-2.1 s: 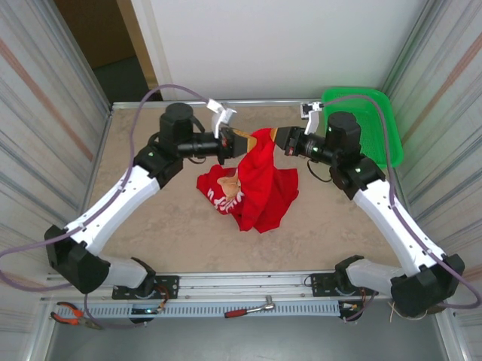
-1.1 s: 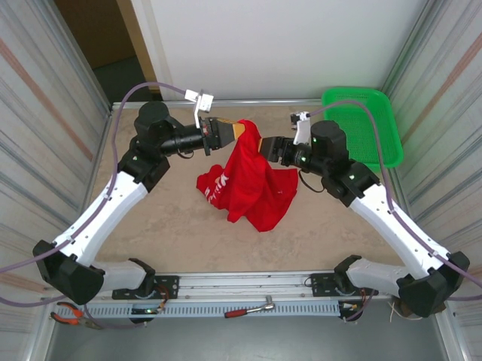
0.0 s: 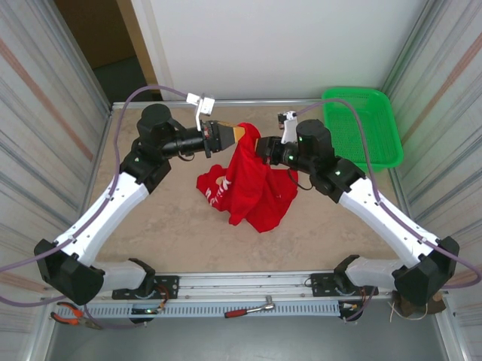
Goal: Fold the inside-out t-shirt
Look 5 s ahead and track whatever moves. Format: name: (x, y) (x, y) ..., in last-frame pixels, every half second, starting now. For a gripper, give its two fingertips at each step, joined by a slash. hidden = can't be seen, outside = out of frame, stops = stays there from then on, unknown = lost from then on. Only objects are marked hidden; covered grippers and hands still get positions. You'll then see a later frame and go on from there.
red t-shirt: (251, 182) (253, 182) (254, 183) (255, 186) (255, 187) (252, 184) (251, 182) (249, 175) (254, 166) (265, 161) (261, 161)
robot's left gripper: (243, 132)/(243, 132) (228, 137)/(228, 137) (226, 130)/(228, 132) (230, 122)/(241, 135) (254, 142)/(264, 156) (252, 139)/(252, 139) (243, 130)/(243, 130) (247, 110)/(247, 110) (207, 132)/(219, 136) (221, 176)/(234, 180) (224, 139)/(225, 139)
robot's right gripper: (256, 142)/(256, 142) (269, 129)/(269, 129) (272, 135)/(272, 135) (268, 133)/(268, 133) (263, 140)/(263, 140) (270, 138)/(276, 136) (272, 145)/(284, 141) (237, 143)/(253, 139) (263, 110)/(263, 110) (267, 106)/(267, 106) (295, 92)/(295, 92)

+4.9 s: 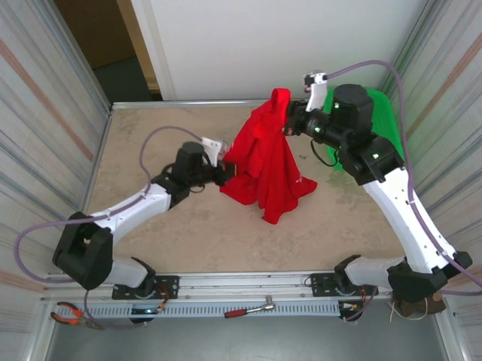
red t-shirt: (266, 162) (239, 157) (212, 152) (240, 147) (261, 162) (257, 162) (253, 162) (249, 162) (255, 171) stops
robot's left gripper: (236, 166)/(236, 167) (181, 52)/(181, 53) (182, 80)/(182, 80) (222, 76)/(230, 75) (221, 149)/(233, 148) (227, 191)/(241, 191) (232, 192)/(232, 192) (200, 118)/(207, 118) (190, 167)/(204, 166) (192, 185)/(206, 180) (196, 189)/(209, 185)
robot's right gripper: (276, 104)/(276, 104) (311, 81)/(312, 81) (245, 167)/(246, 166) (290, 140)/(291, 141) (304, 137)/(305, 137) (310, 135)/(311, 135) (320, 144)/(320, 144) (306, 186)/(312, 190) (317, 185)/(332, 194) (272, 204)/(289, 204) (274, 204)/(281, 204)

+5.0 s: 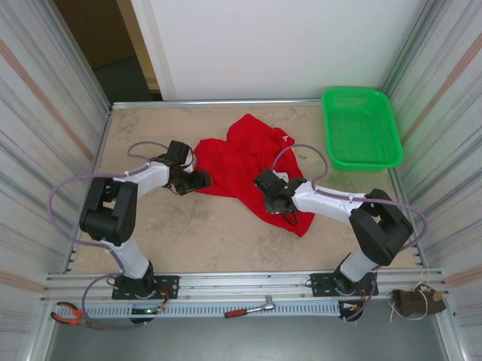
red t-shirt: (255, 171) (258, 171) (249, 169) (243, 168) (248, 155) (268, 181) (260, 185) (260, 185) (260, 185) (236, 175) (218, 167)
robot's left gripper: (196, 189)/(209, 185) (194, 158)/(195, 158) (185, 157)/(185, 157) (176, 182)/(176, 182) (170, 160)/(170, 160) (172, 181)/(176, 179) (166, 192)/(178, 185) (185, 170)/(199, 166) (216, 149)/(224, 150) (184, 118)/(186, 117) (161, 145)/(176, 138)
robot's right gripper: (274, 204)/(281, 204) (316, 165)/(316, 165) (274, 182)/(288, 183) (252, 203)/(261, 201) (309, 151)/(309, 151) (335, 208)/(345, 213) (313, 201)/(328, 206) (292, 213)/(310, 215) (300, 215)/(319, 219) (302, 217)/(319, 223) (292, 199)/(309, 203)

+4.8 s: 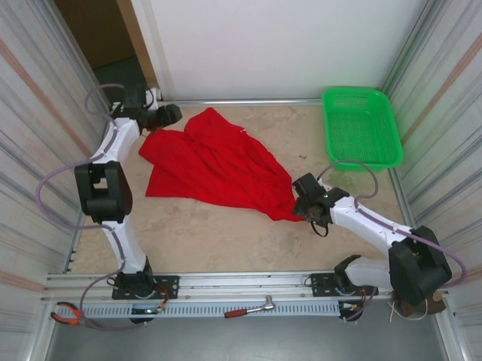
red t-shirt: (218, 167) (218, 167) (218, 167) (226, 155) (241, 163) (244, 176) (243, 182) (242, 187) stops
robot's left gripper: (165, 121)/(179, 115) (149, 181)/(164, 170) (156, 192)/(168, 181) (160, 160)/(160, 160) (150, 129)/(151, 129) (177, 154)/(177, 154) (179, 161)/(179, 160) (178, 159)/(179, 159) (174, 157)/(183, 150) (168, 168)/(178, 160) (169, 174)/(178, 167)
robot's right gripper: (300, 210)/(317, 216) (272, 197)/(289, 198) (273, 206)/(282, 206) (302, 165)/(302, 165) (331, 149)/(332, 150) (307, 166)/(322, 171) (304, 200)/(323, 205) (306, 193)/(322, 202) (319, 194)/(319, 194) (328, 184)/(328, 184) (327, 186)/(327, 187)

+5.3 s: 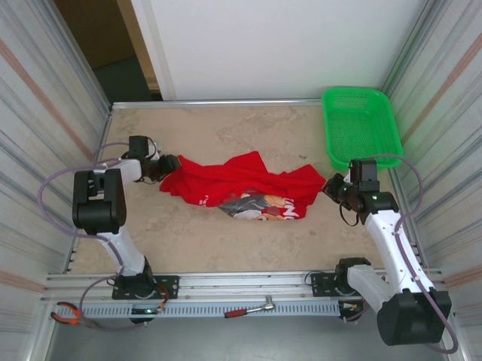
red t-shirt: (242, 187) (243, 182) (244, 99) (259, 103) (244, 141) (267, 75) (258, 120) (246, 130) (252, 91) (248, 143) (250, 165)
robot's left gripper: (171, 171)/(180, 165) (167, 131)/(167, 131) (104, 24)/(104, 24) (96, 31)/(97, 31) (133, 61)/(133, 61) (115, 26)/(116, 26) (113, 28)/(113, 27) (146, 52)/(147, 52) (150, 42)/(151, 42) (174, 180)/(175, 180) (171, 196)/(171, 196)
robot's right gripper: (327, 186)/(327, 187) (335, 137)/(335, 137) (421, 38)/(421, 38) (440, 28)/(440, 28) (372, 54)/(372, 54) (402, 29)/(402, 29) (420, 25)/(420, 25) (349, 31)/(349, 32) (349, 37)/(349, 37) (307, 211)/(307, 211) (330, 225)/(330, 225)

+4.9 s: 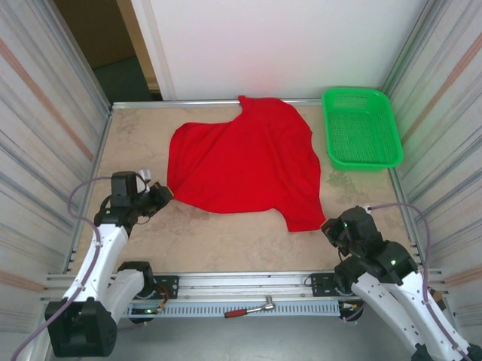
robot's left gripper: (172, 194)/(172, 194) (161, 202)/(173, 193) (167, 142)/(182, 138) (183, 124)/(196, 128) (179, 129)/(189, 131) (188, 130)/(188, 130) (159, 117)/(160, 117) (152, 116)/(158, 109) (161, 146)/(171, 139) (163, 206)/(174, 197) (162, 218)/(172, 208)
robot's right gripper: (324, 225)/(324, 225) (348, 221)/(354, 232) (290, 166)/(304, 176) (272, 138)/(283, 146) (275, 142)/(285, 150) (279, 152)/(289, 160) (289, 160)/(297, 168) (291, 161)/(299, 169) (284, 143)/(293, 151) (285, 187)/(300, 193) (297, 219)/(314, 226)

